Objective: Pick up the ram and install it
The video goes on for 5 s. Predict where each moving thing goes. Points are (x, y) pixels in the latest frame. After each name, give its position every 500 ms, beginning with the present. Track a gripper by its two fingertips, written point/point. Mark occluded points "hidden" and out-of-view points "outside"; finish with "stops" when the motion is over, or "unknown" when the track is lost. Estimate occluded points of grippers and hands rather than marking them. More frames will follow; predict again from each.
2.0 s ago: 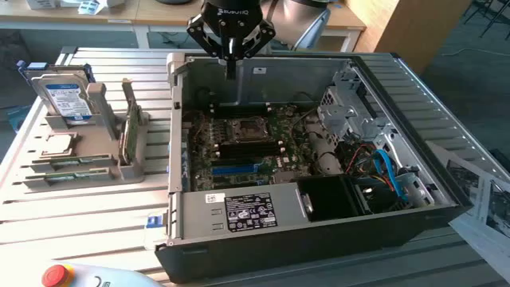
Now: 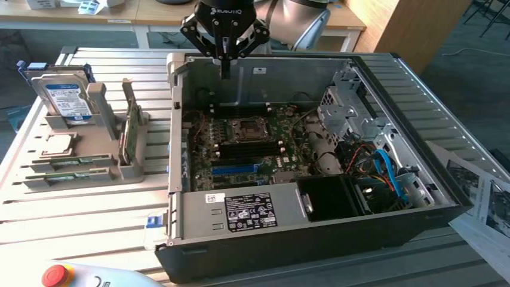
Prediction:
gripper: (224, 77)/(224, 77) (221, 76)/(221, 76) (218, 76)/(217, 76) (214, 76)/(214, 76) (211, 76)/(210, 76) (206, 75)/(206, 75) (203, 75)/(202, 75) (199, 74)/(198, 74) (195, 74)/(194, 74) (191, 73)/(190, 73) (187, 72)/(186, 72)

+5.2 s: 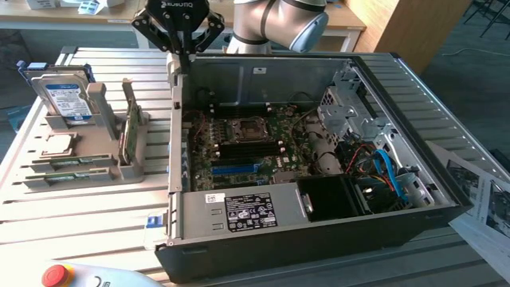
gripper: (185, 72)/(184, 72) (180, 71)/(180, 71) (175, 69)/(175, 69) (170, 68)/(170, 68) (164, 68)/(163, 68) (157, 67)/(157, 67) (151, 66)/(150, 66) (144, 66)/(144, 66) (138, 65)/(137, 65) (131, 65)/(131, 65) (124, 64)/(124, 64)

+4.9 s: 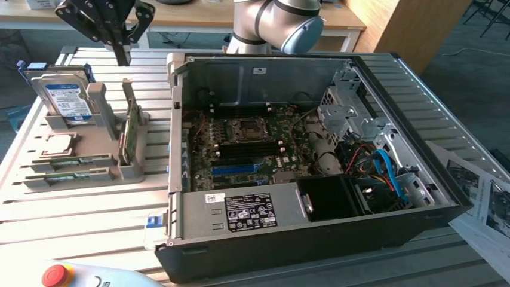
gripper: (126, 64)/(125, 64) (119, 63)/(118, 63) (111, 63)/(111, 63) (102, 62)/(102, 62) (95, 61)/(95, 61) (89, 61)/(89, 61) (82, 60)/(82, 60) (76, 60)/(75, 60) (69, 60)/(69, 60) (62, 59)/(62, 59) (56, 59)/(55, 59)

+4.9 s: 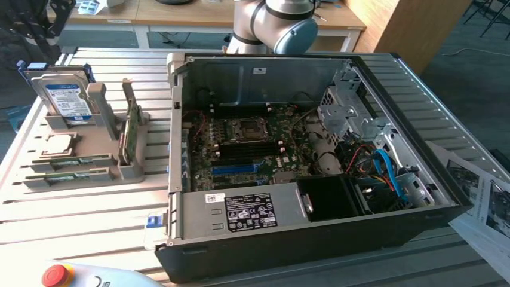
gripper: (57, 59)/(57, 59) (51, 59)/(51, 59) (51, 59)/(51, 59) (51, 60)/(50, 59) (50, 61)/(49, 61) (48, 63)/(48, 63) (46, 66)/(46, 66) (44, 68)/(43, 68) (42, 70)/(41, 70) stops

